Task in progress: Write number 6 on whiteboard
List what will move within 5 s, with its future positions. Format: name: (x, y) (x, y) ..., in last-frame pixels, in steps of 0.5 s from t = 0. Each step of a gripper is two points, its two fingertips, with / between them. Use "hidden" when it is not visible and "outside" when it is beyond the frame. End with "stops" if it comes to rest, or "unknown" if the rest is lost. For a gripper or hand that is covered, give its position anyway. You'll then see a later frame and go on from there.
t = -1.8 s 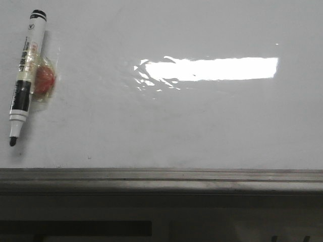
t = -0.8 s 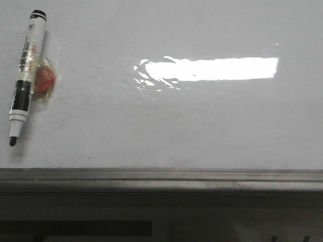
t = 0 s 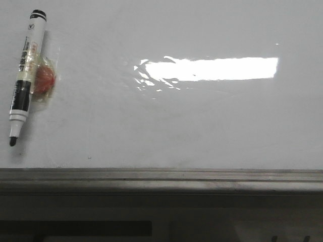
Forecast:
black whiteboard marker with taped red magnet: (29, 76) (29, 76) (29, 76) (29, 76) (29, 76) (29, 76) (29, 76) (30, 75) (38, 75) (74, 65) (104, 59)
left gripper: outside outside outside outside outside outside outside (43, 102)/(23, 102) (48, 109)/(35, 104) (70, 111)/(60, 98) (85, 114)/(77, 92)

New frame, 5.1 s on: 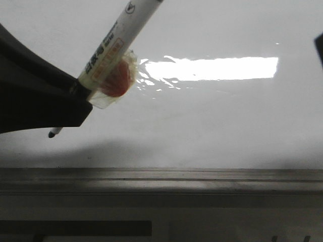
black whiteboard marker with taped red magnet: (108, 58) (114, 50) (112, 53) (110, 55) (130, 23) (140, 34) (142, 43) (150, 36) (140, 37) (117, 35) (95, 40)
left gripper: (87, 115)/(78, 91) (94, 107)/(84, 81) (87, 97)/(73, 60) (80, 86)/(62, 40) outside outside outside outside (68, 50)/(42, 32) (125, 90)/(101, 59) (101, 81)/(82, 64)
right gripper: (317, 45)/(322, 58) (134, 28)/(189, 41) (119, 26)/(167, 37) (104, 24)/(145, 33) outside (133, 24)/(157, 34) (139, 12)/(162, 21) (148, 5)/(171, 12) (134, 6)/(161, 12) (109, 5)/(139, 11) (107, 3)/(147, 13)

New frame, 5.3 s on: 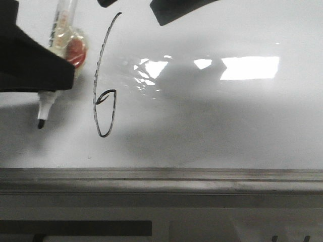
black whiteboard marker with taped red magnet: (60, 50) (39, 77) stops
left gripper: (73, 78)/(55, 71) (53, 99)/(33, 101) (64, 84)/(26, 103) outside outside outside outside outside outside outside outside
right gripper: (103, 2)/(157, 16) (106, 8)/(156, 21) (106, 8)/(156, 20) outside outside outside outside outside outside outside outside

